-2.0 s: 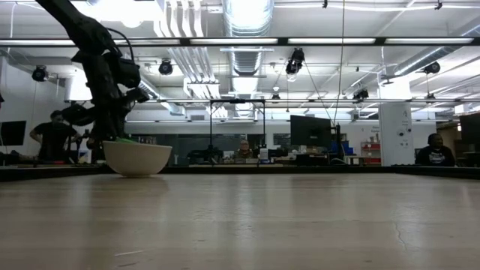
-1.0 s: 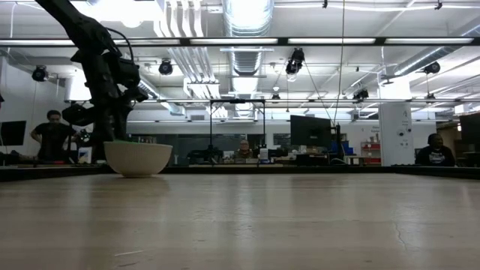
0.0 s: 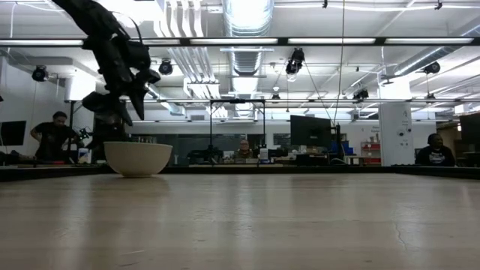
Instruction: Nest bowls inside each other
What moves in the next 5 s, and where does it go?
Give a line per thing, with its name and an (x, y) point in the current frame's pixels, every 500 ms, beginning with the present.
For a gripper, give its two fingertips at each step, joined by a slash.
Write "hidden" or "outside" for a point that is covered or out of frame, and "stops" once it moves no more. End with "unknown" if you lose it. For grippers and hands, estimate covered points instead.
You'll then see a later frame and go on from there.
robot's left gripper: (130, 126)/(141, 120) (145, 101)/(155, 94) (160, 63)/(166, 53) (163, 48)/(169, 37) (169, 29)/(172, 17) (165, 2)/outside (138, 5)/outside (89, 6)/outside outside outside outside

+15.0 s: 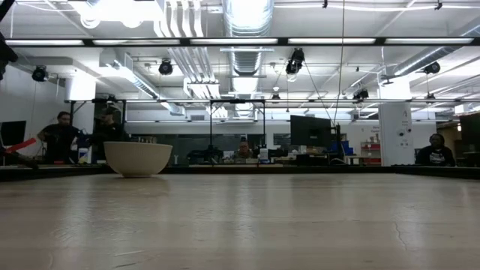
red bowl: hidden hidden hidden hidden (3, 30) (13, 23) (32, 14) (37, 21) stops
robot's left gripper: outside outside outside outside outside outside (2, 3)/(2, 3) (23, 25)/(23, 25) (21, 49)/(21, 49) (22, 56)/(22, 56) (21, 49)/(21, 49)

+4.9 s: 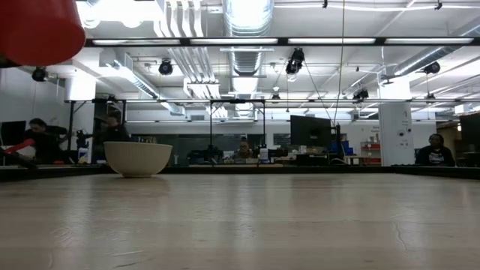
red bowl: (35, 24) (47, 21) (60, 19) (72, 16) (79, 11) (90, 6) (112, 11) (141, 34) (152, 56) (145, 82) (135, 95)
robot's left gripper: (22, 50)/(22, 50) (37, 45)/(37, 45) (45, 43)/(46, 43) (58, 35)/(58, 35) (74, 24)/(74, 24) (88, 22)/(88, 22) (123, 18)/(123, 17) (146, 39)/(146, 39) (142, 61)/(142, 61) (126, 87)/(126, 87) (112, 96)/(113, 96)

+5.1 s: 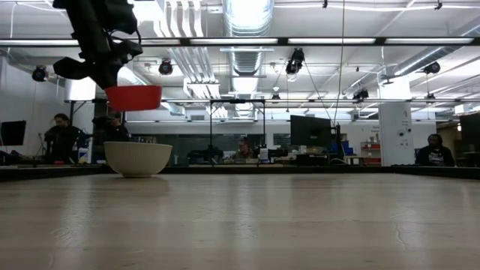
red bowl: (133, 97) (130, 109) (136, 121) (137, 127) (136, 129) (137, 135) (140, 143) (139, 144) (137, 146) (133, 147) (135, 151)
robot's left gripper: (112, 97)/(112, 97) (106, 108)/(107, 108) (116, 120)/(116, 120) (114, 125)/(115, 125) (112, 125)/(113, 125) (115, 135)/(116, 135) (118, 139)/(119, 138) (120, 139)/(121, 138) (117, 139)/(120, 138) (117, 139)/(121, 138) (116, 139)/(125, 137)

